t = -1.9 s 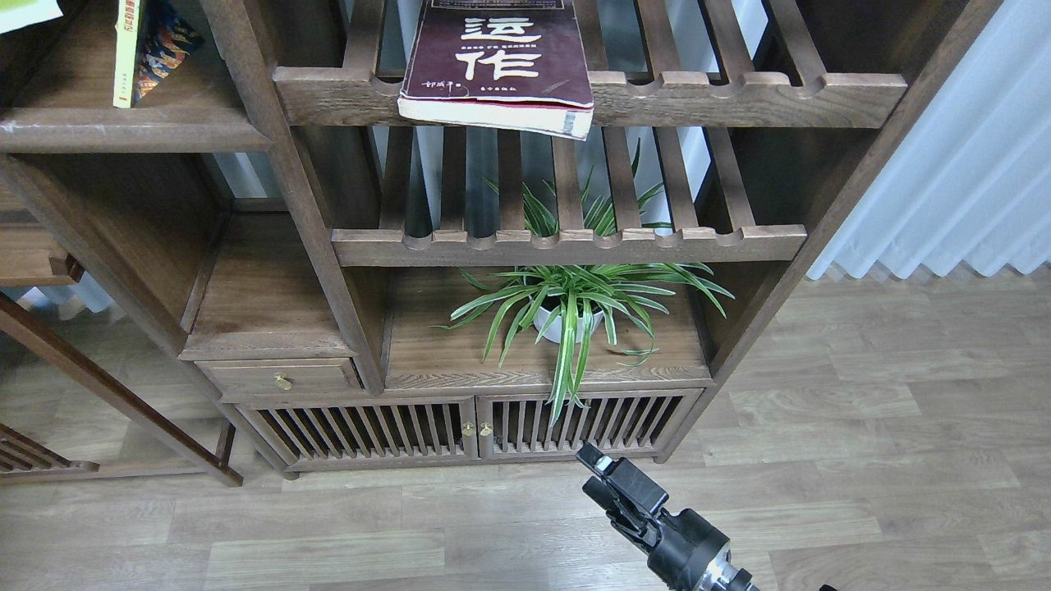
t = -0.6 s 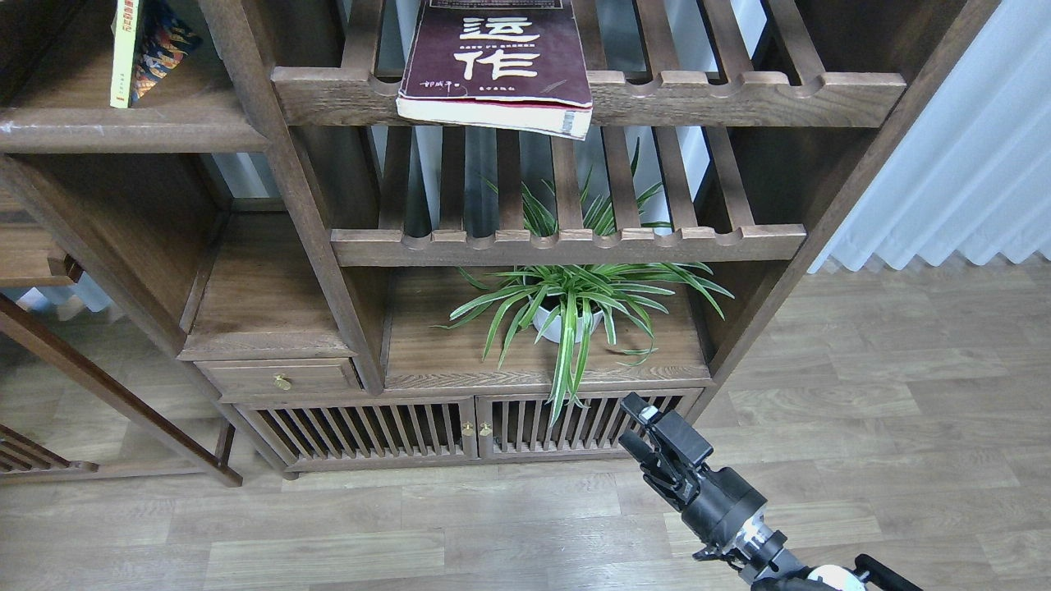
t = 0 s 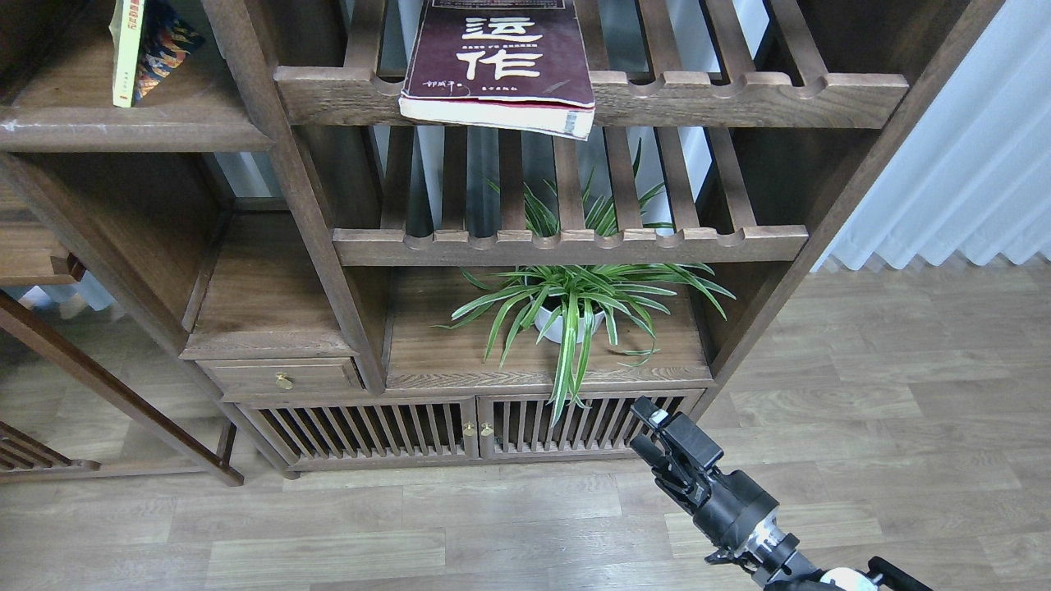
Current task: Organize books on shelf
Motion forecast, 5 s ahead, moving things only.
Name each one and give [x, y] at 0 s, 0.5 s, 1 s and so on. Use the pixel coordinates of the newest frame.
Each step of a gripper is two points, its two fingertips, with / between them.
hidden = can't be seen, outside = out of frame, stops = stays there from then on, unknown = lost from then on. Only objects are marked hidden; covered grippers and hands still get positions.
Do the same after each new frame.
thin white book: hidden [35, 3] [67, 17] [76, 38] stops
robot's left gripper: outside outside outside outside outside outside/[78, 3] [143, 87]/[211, 143] [201, 178]/[274, 233] [169, 170]/[252, 226] [160, 170]/[246, 226] [135, 166]/[227, 222]
robot's right gripper: [658, 402]/[607, 446] [683, 404]/[632, 445] [697, 403]/[644, 442] [706, 398]/[652, 436] [702, 351]/[647, 390] [694, 342]/[640, 385] [662, 297]/[606, 346] [621, 237]/[561, 297] [524, 196]/[461, 262] [498, 131]/[430, 190] [532, 100]/[465, 150]

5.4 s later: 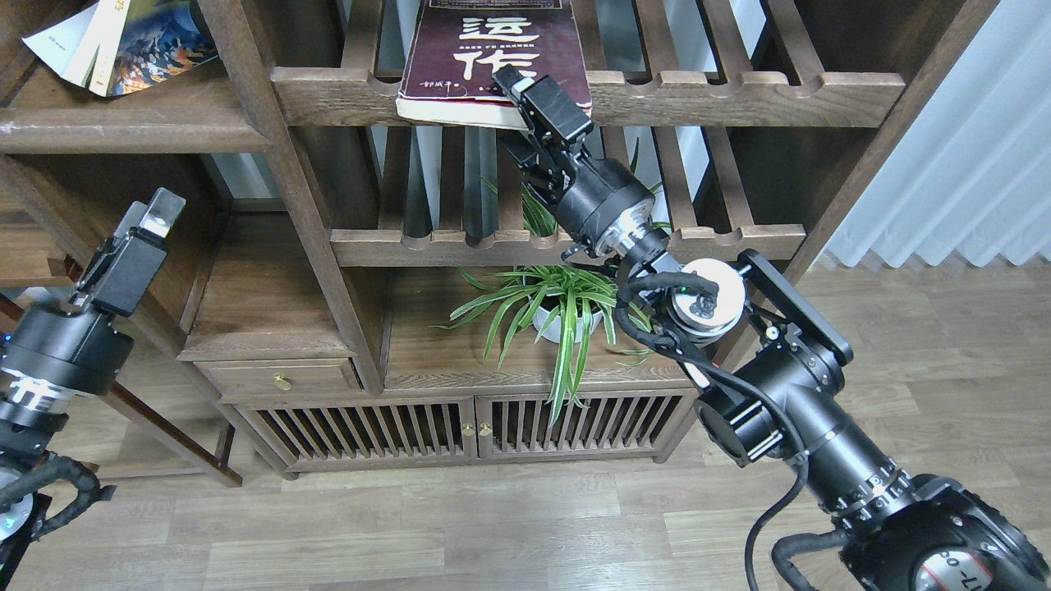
maroon book with white characters: [498, 54] [500, 53] [496, 55] [509, 76] [562, 182] [584, 322] [550, 360] [515, 398] [494, 418] [490, 421] [483, 409]
robot's left gripper: [129, 165]/[222, 221] [129, 166]/[222, 221] [126, 165]/[221, 221] [156, 201]/[252, 248] [238, 251]/[326, 291] [326, 322]/[405, 359] [360, 363]/[435, 400] [370, 375]/[442, 409] [414, 374]/[476, 409] [466, 393]/[472, 397] [468, 402]/[472, 405]
robot's right gripper: [537, 88]/[471, 134] [540, 86]/[500, 110] [514, 99]/[514, 99] [511, 101]/[511, 101] [600, 229]/[600, 229] [604, 397]/[604, 398] [581, 430]/[580, 431] [563, 419]/[562, 420] [515, 449]/[514, 450] [505, 456]/[504, 458] [528, 417]/[527, 419]

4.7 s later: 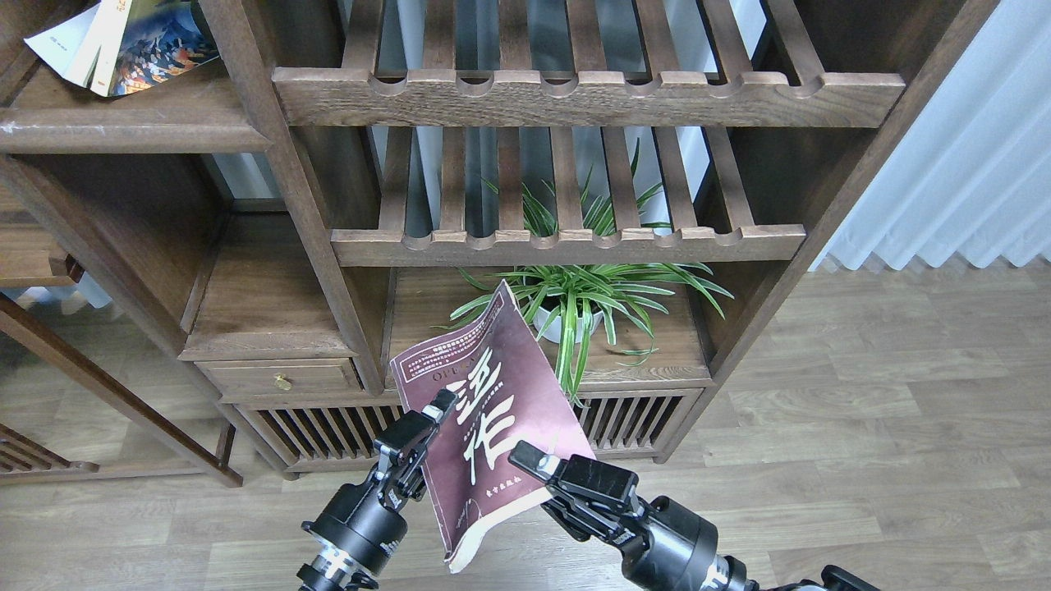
maroon book with white characters: [488, 422] [479, 410] [471, 413] [420, 394] [288, 360] [138, 301] [80, 182] [23, 62] hidden hidden hidden
robot's left gripper: [469, 395]/[473, 398] [455, 404]/[459, 406] [454, 409]/[458, 411] [401, 378]/[405, 381] [273, 364]/[277, 366] [103, 314]/[105, 316] outside outside outside outside outside
robot's right gripper: [506, 451]/[504, 454] [532, 414]/[530, 416] [553, 398]/[525, 439] [571, 394]/[528, 461] [577, 397]/[535, 461] [576, 400]/[533, 463] [574, 397]/[531, 460] [575, 396]/[532, 458] [586, 388]/[542, 449] stops

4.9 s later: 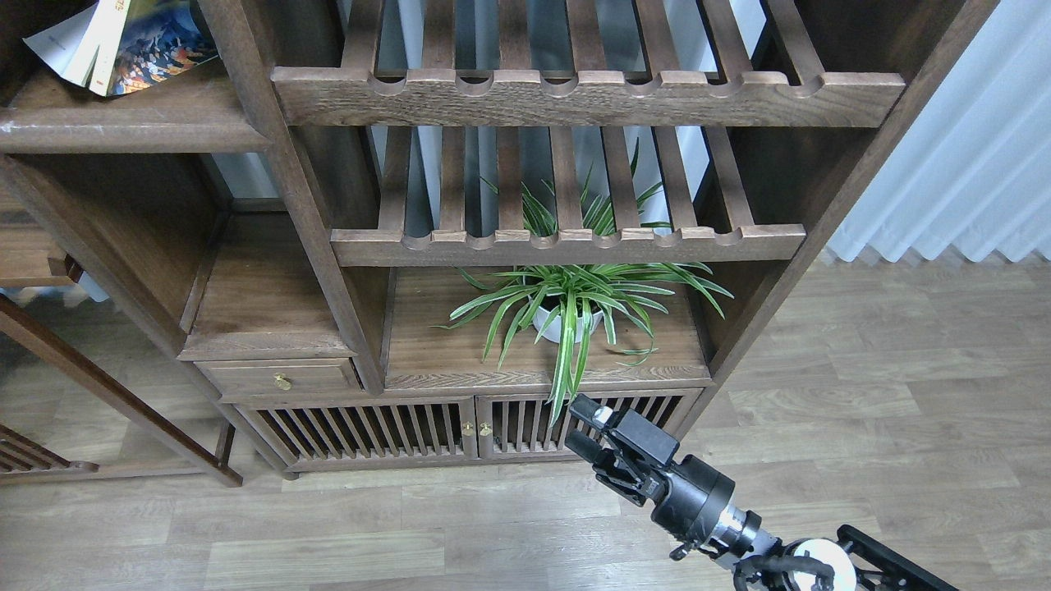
maroon book with white characters: hidden hidden hidden hidden [72, 8] [69, 16] [55, 33] [48, 43] stops
robot's left gripper: outside outside outside outside outside outside outside outside [21, 26]/[78, 86] [120, 149]/[182, 200] unknown
robot's right gripper: [589, 392]/[545, 452] [597, 391]/[552, 449] [612, 391]/[567, 449] [622, 382]/[576, 437] [627, 387]/[581, 441] [637, 381]/[589, 433] [637, 377]/[589, 428] [639, 350]/[591, 400] [628, 343]/[581, 398] [603, 335]/[556, 392] unknown

